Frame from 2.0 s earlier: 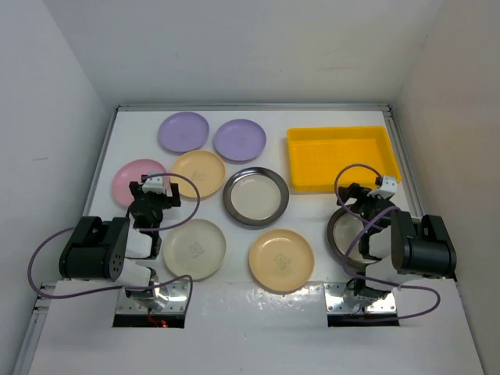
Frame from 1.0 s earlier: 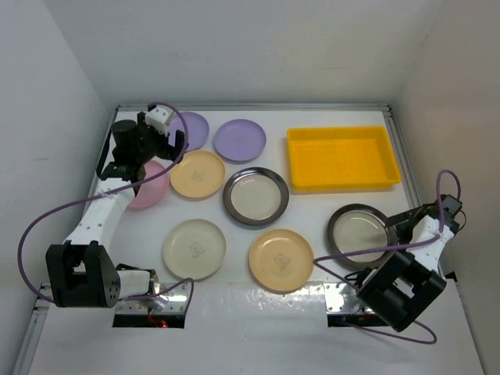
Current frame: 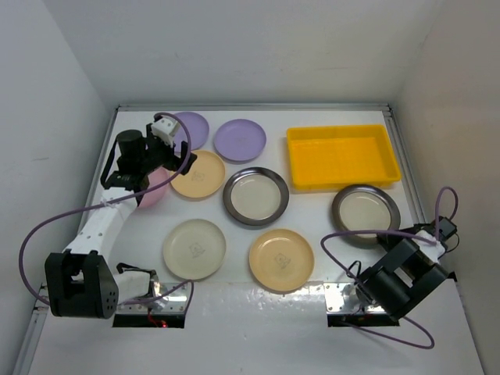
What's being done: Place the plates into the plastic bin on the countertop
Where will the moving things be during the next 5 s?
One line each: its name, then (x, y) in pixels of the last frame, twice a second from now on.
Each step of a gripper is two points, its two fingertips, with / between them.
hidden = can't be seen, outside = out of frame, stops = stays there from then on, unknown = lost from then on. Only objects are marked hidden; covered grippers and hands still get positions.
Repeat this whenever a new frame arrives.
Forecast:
steel-rimmed plate: (366, 216) (378, 199) (392, 181) (334, 147) (336, 151) (337, 152) (337, 152) (337, 152) (337, 152) (334, 150) (333, 149)
steel-rimmed plate: (255, 196) (255, 196) (255, 196) (255, 196) (255, 196) (255, 196) (253, 196) (255, 193) (329, 145) (336, 145) (334, 146)
robot's left gripper: (175, 142)/(197, 155) (179, 142)/(200, 156) (179, 141)/(200, 156) (179, 149)/(200, 161) (179, 148)/(199, 160) (162, 150)/(186, 158) (136, 163)/(162, 167) (138, 165)/(163, 169) (147, 157)/(169, 161) (150, 150)/(171, 154) (147, 145)/(169, 152)
robot's right gripper: (379, 238)/(380, 241) (401, 228)/(401, 230) (418, 203)/(419, 204) (358, 151)/(358, 152) (354, 149)/(363, 160) (319, 142)/(328, 144) (281, 198)/(292, 203) (275, 190)/(276, 190) (353, 137)/(353, 137) (354, 144)/(362, 155) (341, 149)/(364, 155)

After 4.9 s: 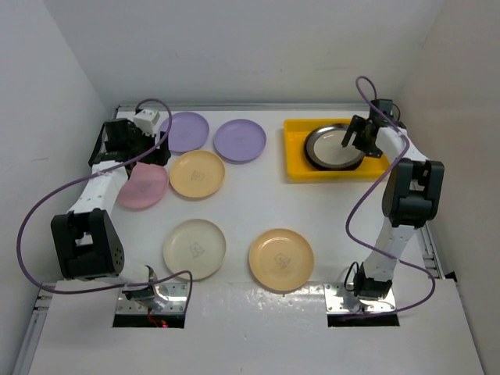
orange plate: (281, 260) (281, 260) (281, 260) (293, 214) (315, 129) (328, 137) (333, 144) stops
cream plate: (195, 249) (195, 249) (195, 249) (195, 249) (195, 249) (190, 248) (183, 244) (212, 201) (230, 197) (257, 149) (328, 136)
robot's left gripper: (149, 148)/(170, 153) (141, 149)/(165, 157) (146, 180)/(165, 187) (153, 215)/(168, 227) (152, 220)/(167, 233) (156, 227)/(170, 238) (170, 226)/(170, 226) (197, 177)/(197, 177) (213, 177)/(213, 177) (186, 148)/(206, 161) (118, 154)/(145, 157)
robot's right gripper: (345, 146)/(366, 154) (348, 152)/(372, 158) (306, 216)/(324, 216) (311, 249)/(311, 249) (341, 138)/(342, 139) (355, 152)/(356, 152) (342, 146)/(363, 152) (258, 188)/(274, 180) (253, 182)/(256, 180) (286, 150)/(287, 150) (358, 143)/(359, 143)

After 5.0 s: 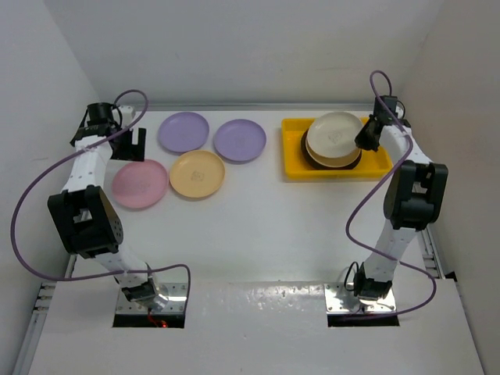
orange plate: (198, 174) (198, 174) (198, 174) (198, 174) (237, 164) (292, 150) (335, 139) stops
purple plate: (240, 141) (240, 141) (240, 141) (240, 141) (240, 141) (240, 141) (240, 141) (240, 141) (240, 141) (238, 139) (283, 130)
robot's left gripper: (116, 156)/(143, 159) (111, 163)/(138, 164) (97, 177)/(125, 174) (94, 190)/(120, 184) (95, 191)/(121, 185) (99, 194)/(123, 187) (99, 194)/(123, 187) (100, 195)/(124, 188) (98, 197)/(122, 191) stops
robot's right gripper: (359, 145)/(359, 145) (351, 149)/(368, 158) (268, 141)/(284, 143) (224, 169)/(230, 172) (231, 177)/(231, 177) (356, 118)/(357, 119) (359, 145)/(363, 148) (328, 130)/(345, 137) (257, 139)/(270, 148) (257, 146)/(261, 151) (262, 147)/(263, 147)

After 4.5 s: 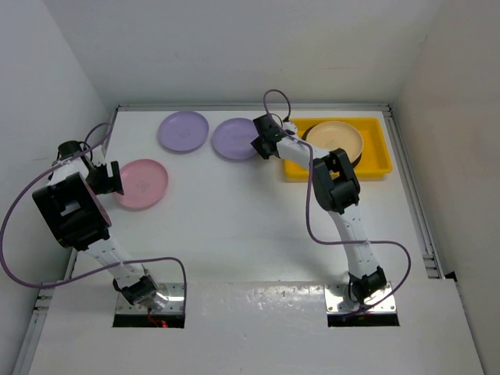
purple plate: (237, 139) (283, 130) (328, 121) (336, 132) (335, 139) stops
pink plate: (140, 184) (140, 184) (140, 184) (140, 184) (140, 184) (147, 185) (198, 175) (215, 174) (242, 161) (331, 126) (335, 139)
robot's left gripper: (99, 199)/(123, 193) (99, 198)/(123, 193) (100, 194)/(124, 189) (101, 194)/(125, 189) (102, 196)/(126, 191) (123, 189)/(125, 189) (173, 168)/(173, 168) (195, 158)/(195, 158) (186, 151)/(203, 159) (160, 149)/(181, 155) (160, 151)/(181, 155)
robot's right gripper: (257, 146)/(261, 151) (262, 147)/(263, 147) (362, 115)/(362, 115) (359, 141)/(361, 142) (352, 140)/(365, 146) (330, 126)/(344, 129) (239, 154)/(253, 150) (238, 160)/(244, 158) (253, 158)/(253, 158) (357, 139)/(357, 139) (354, 141)/(368, 148)

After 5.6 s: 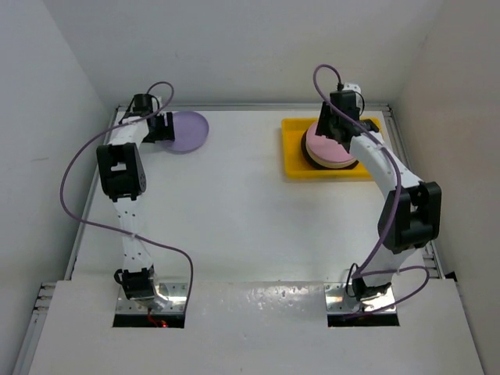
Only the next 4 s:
purple plate: (184, 131) (199, 150) (225, 148) (232, 159) (330, 123) (335, 139) stops
robot's left gripper: (156, 141)/(174, 139) (179, 144)/(179, 144) (209, 132)/(209, 132) (205, 137)/(220, 145) (173, 129)/(193, 135) (173, 132)/(192, 137) (173, 137)/(193, 141) (164, 170)/(185, 179) (152, 216)/(173, 230)
robot's right gripper: (325, 129)/(342, 132) (283, 127)/(300, 125) (251, 147)/(262, 144) (260, 152)/(260, 152) (362, 135)/(362, 135) (356, 144)/(368, 152) (358, 142)/(382, 156) (348, 216)/(367, 238) (340, 223)/(360, 243)

